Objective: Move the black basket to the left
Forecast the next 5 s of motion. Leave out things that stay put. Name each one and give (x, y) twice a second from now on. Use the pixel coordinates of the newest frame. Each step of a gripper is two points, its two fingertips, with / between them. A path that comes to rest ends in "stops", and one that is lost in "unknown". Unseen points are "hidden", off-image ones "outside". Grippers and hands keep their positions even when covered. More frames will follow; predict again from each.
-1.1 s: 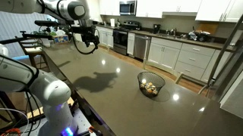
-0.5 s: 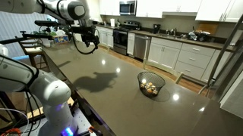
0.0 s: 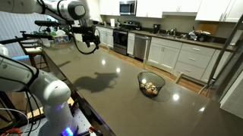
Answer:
gripper: (98, 49)/(90, 47) (107, 50)/(100, 49) (114, 54)/(107, 52) (115, 55)/(108, 53) (118, 58)/(111, 57) (126, 63)/(119, 60) (131, 66)/(124, 63) (137, 69)/(129, 65) (140, 75)/(134, 71) (140, 79)/(135, 76) (138, 78)/(136, 76)

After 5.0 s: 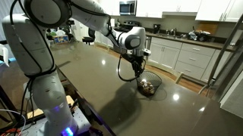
black wire basket: (148, 83) (144, 81) (137, 76) (129, 72) (122, 68) (116, 66) (111, 65) (108, 67) stops
gripper: (138, 78)/(136, 76) (136, 73)/(136, 73) (131, 69)/(130, 69) (123, 65)/(122, 65) (114, 62)/(114, 62) (107, 59)/(106, 59) (102, 60)/(102, 60) (98, 61)/(98, 61) (99, 61)/(95, 61) (101, 60)/(92, 60) (105, 58)/(95, 58)

